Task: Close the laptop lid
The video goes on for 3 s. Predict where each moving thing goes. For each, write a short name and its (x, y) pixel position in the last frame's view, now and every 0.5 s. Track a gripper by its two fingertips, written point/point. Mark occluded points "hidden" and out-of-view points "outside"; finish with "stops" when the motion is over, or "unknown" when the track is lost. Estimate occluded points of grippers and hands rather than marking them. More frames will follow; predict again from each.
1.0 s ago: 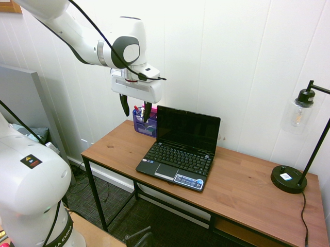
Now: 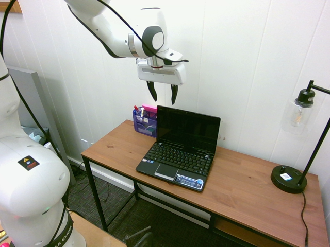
gripper: (173, 103)/(157, 100) (188, 106)/(174, 102) (194, 113)/(180, 109) (191, 115)/(183, 112) (189, 115)/(186, 114) (186, 118)/(186, 118) (183, 126)/(183, 126)

